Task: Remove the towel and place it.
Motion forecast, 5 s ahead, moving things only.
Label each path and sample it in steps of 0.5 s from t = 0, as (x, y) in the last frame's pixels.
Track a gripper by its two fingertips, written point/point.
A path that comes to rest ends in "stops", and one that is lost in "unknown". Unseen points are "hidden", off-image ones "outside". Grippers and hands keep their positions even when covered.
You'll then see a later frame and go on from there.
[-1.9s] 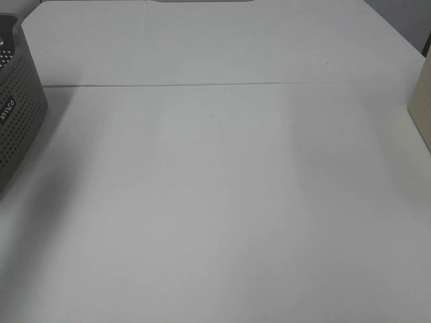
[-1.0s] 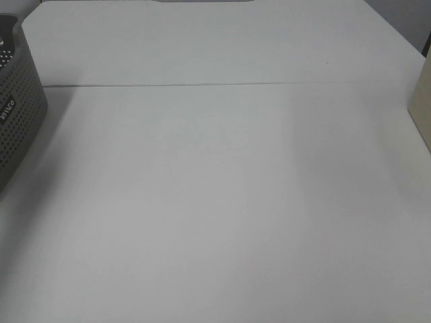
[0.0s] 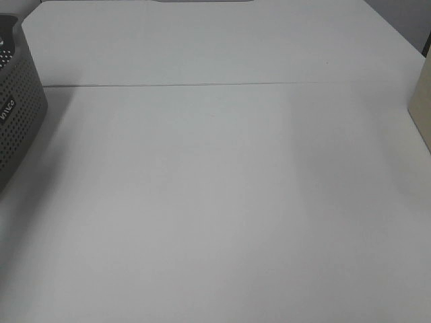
dark grey towel: hidden hidden hidden hidden hidden hidden hidden hidden (81, 43) (99, 53) (104, 56)
right gripper: outside outside outside outside outside outside outside outside outside (379, 151)/(407, 105) (312, 106)/(334, 75)

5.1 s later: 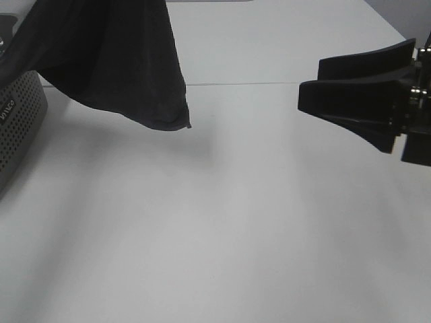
dark grey towel: (104, 55) (102, 56) (102, 58) (103, 58) (102, 58) (102, 59) (102, 59) (108, 60) (103, 54) (81, 36) (63, 31)
right gripper: (299, 97)/(319, 69) (252, 123)/(266, 105) (182, 133)/(201, 115) (165, 124)/(181, 127) (153, 131)/(165, 133) (141, 138)/(151, 138) (136, 142)/(143, 140) (147, 133)/(153, 135) (154, 129)/(160, 132) outside outside

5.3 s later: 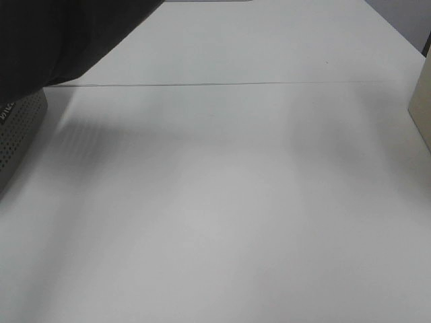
dark grey towel: (55, 38) (200, 60) (176, 69) (185, 65) (191, 62) (182, 63) (174, 64) (170, 61) (176, 52) (185, 46) (198, 45)

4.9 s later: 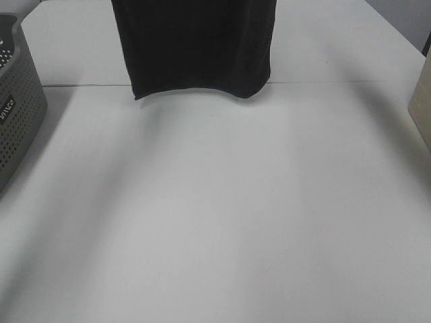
dark grey towel: (197, 44) (205, 49) (201, 52) (199, 52) (201, 59) (199, 88) (213, 161) (207, 202) (206, 228) (206, 232) (205, 233)
left gripper: outside outside outside outside outside outside (58, 112)/(54, 102) (71, 206)/(68, 196) (95, 303)/(90, 291) outside outside
right gripper: outside outside outside outside outside outside (414, 169)/(418, 161) (409, 265)/(414, 257) outside outside outside

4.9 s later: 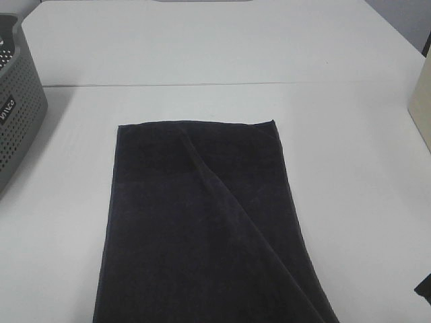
left gripper: outside outside outside outside outside outside outside outside outside (75, 49)/(102, 24) (101, 86)/(132, 68)
right gripper: outside outside outside outside outside outside outside outside outside (337, 73)/(317, 55) (334, 89)/(314, 73)

